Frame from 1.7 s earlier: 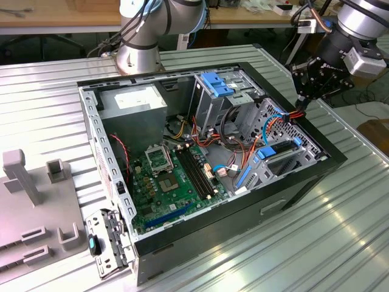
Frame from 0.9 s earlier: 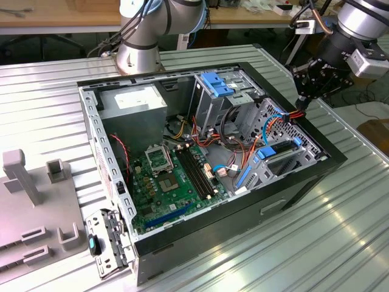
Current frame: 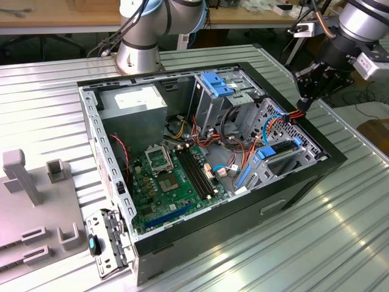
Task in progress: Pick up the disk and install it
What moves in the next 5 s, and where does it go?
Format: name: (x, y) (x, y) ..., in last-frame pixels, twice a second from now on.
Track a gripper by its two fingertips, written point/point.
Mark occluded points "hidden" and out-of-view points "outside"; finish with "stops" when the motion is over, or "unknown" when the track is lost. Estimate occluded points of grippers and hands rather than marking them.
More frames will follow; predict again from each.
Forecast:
gripper: (302, 105)/(302, 105) (301, 105)/(303, 105) (299, 106)/(309, 104) (300, 106)/(310, 104) (299, 107)/(309, 105) (299, 108)/(309, 106) (303, 108)/(306, 107) (305, 105)/(308, 104) (306, 106)/(308, 105) (301, 107)/(303, 107) (297, 109)/(300, 108)

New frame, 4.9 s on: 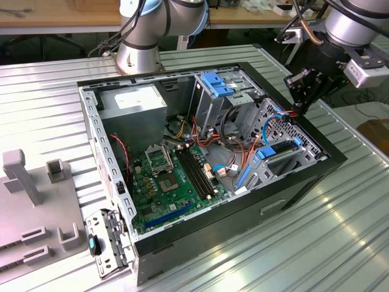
black SATA power connector with red and orange wires: (298, 113) (298, 114) (298, 115) (298, 116) (299, 117) (299, 117) (299, 118) (300, 119) (299, 120) stops
gripper: (297, 108)/(300, 108) (297, 109)/(300, 109) (297, 110)/(300, 110) (297, 111)/(300, 111) (298, 111)/(301, 111) (298, 112)/(301, 112) (299, 113)/(302, 113) (300, 113)/(303, 114) (300, 114)/(303, 115) (298, 115)/(302, 116) (298, 116)/(301, 117)

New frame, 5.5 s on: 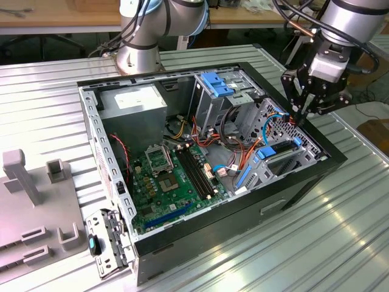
black SATA power connector with red and orange wires: (297, 123) (297, 124) (295, 125) (293, 126) (292, 127) (292, 128) (291, 130) (289, 131) (288, 133) (286, 136) (286, 137)
gripper: (299, 118)/(302, 119) (299, 119)/(302, 120) (297, 120)/(300, 121) (296, 121)/(299, 122) (296, 122)/(299, 123) (296, 123)/(298, 125) (295, 124)/(298, 126) (294, 126)/(296, 128) (293, 127)/(295, 129) (292, 130)/(294, 132) (291, 132)/(294, 134)

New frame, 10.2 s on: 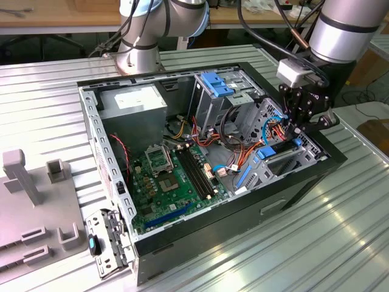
gripper: (293, 135)/(293, 135) (293, 134)/(293, 134) (294, 133)/(294, 134) (297, 128)/(297, 128) (301, 120)/(301, 121) (298, 117)/(298, 117) (294, 114)/(294, 115) (292, 114)/(294, 116) (287, 112)/(295, 120) (286, 117)/(293, 123) (288, 120)/(290, 122)

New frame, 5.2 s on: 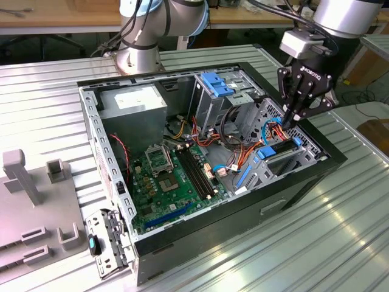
blue SATA data cable plug: (284, 125) (284, 130) (283, 133) (281, 136) (281, 137) (281, 137) (281, 138) stops
gripper: (289, 122)/(291, 124) (290, 128)/(292, 130) (288, 132)/(290, 134) (286, 133)/(289, 135) (286, 134)/(289, 136) (287, 135)/(289, 137) (286, 137)/(288, 139) stops

